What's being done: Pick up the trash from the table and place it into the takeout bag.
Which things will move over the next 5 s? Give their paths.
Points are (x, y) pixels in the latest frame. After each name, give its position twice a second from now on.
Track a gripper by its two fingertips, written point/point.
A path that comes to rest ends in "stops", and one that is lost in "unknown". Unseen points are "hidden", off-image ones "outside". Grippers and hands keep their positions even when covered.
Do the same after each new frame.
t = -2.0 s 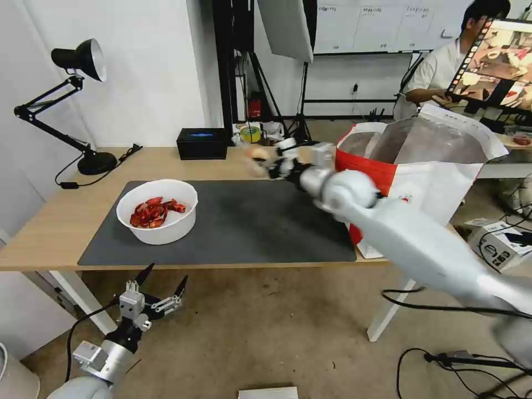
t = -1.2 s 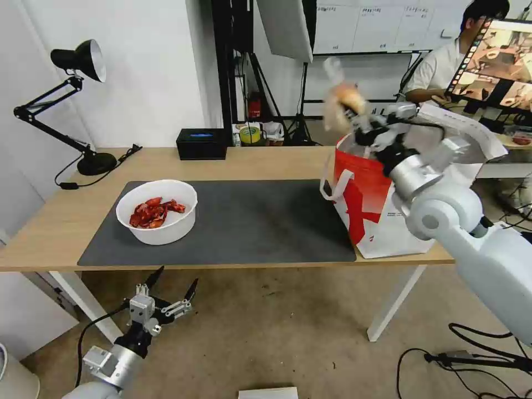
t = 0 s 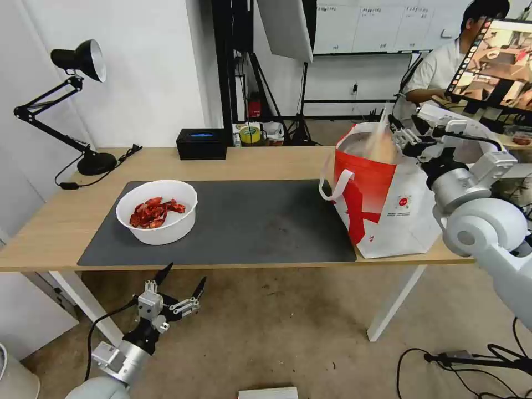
robot's left gripper: (171, 265)/(206, 279) (171, 265)/(206, 278) (170, 264)/(205, 276) (151, 271)/(189, 281) (148, 274)/(186, 284) (149, 275)/(187, 286) (148, 275)/(186, 285) (116, 236)/(156, 243) (97, 190)/(135, 195) (98, 195)/(132, 196) (96, 202)/(128, 199)
robot's right gripper: (414, 118)/(391, 118) (420, 120)/(381, 121) (383, 139)/(346, 144) (356, 198)/(321, 206) (366, 244)/(331, 251) (375, 259)/(340, 264) (372, 264)/(338, 269) stops

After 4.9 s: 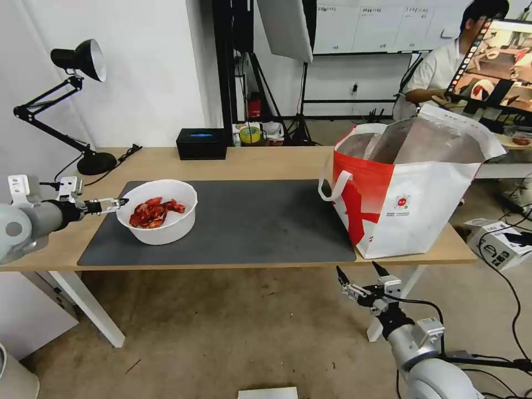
white bowl with crayfish shells: (157, 211) (157, 211) (157, 211) (156, 211) (154, 213) (157, 213) (170, 193) (214, 154) (261, 121) (329, 109) (371, 100)
robot's left gripper: (95, 201)/(128, 198) (106, 205)/(138, 202) (107, 212)/(138, 209) (114, 213)/(138, 211) (125, 210)/(131, 210) (128, 208)/(128, 208) (137, 187)/(137, 187) (180, 138)/(180, 138) (218, 111)/(218, 111) (291, 89)/(291, 89) (326, 83)/(326, 83)

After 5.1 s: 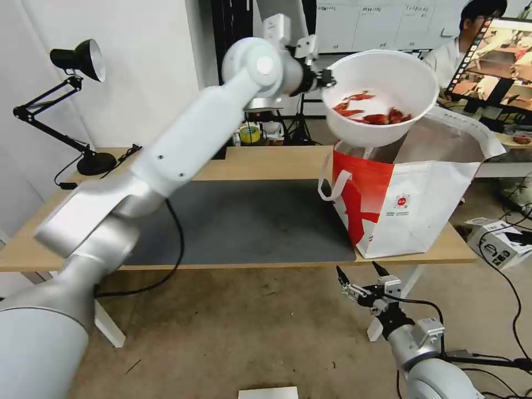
white bowl with crayfish shells: (380, 98) (412, 99) (396, 118) (382, 143) (365, 165) stops
robot's left gripper: (330, 82)/(330, 82) (365, 83)/(366, 83) (357, 99)/(357, 99) (356, 118)/(356, 118) (349, 129)/(369, 134) (329, 107)/(367, 110) (279, 110)/(312, 111) (202, 148)/(232, 149) (156, 178)/(187, 183) (147, 198)/(179, 207) (131, 225)/(164, 233)

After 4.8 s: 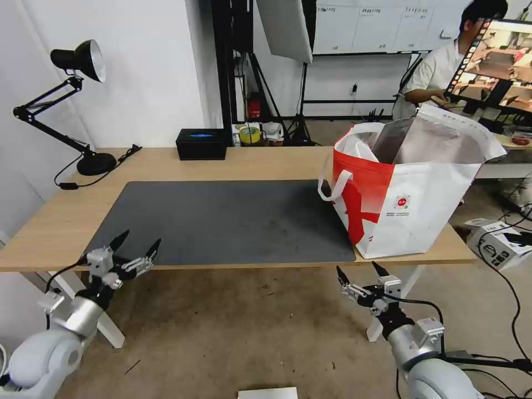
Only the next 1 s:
robot's left gripper: (136, 214)/(169, 223) (125, 235)/(158, 243) (110, 251)/(144, 258)

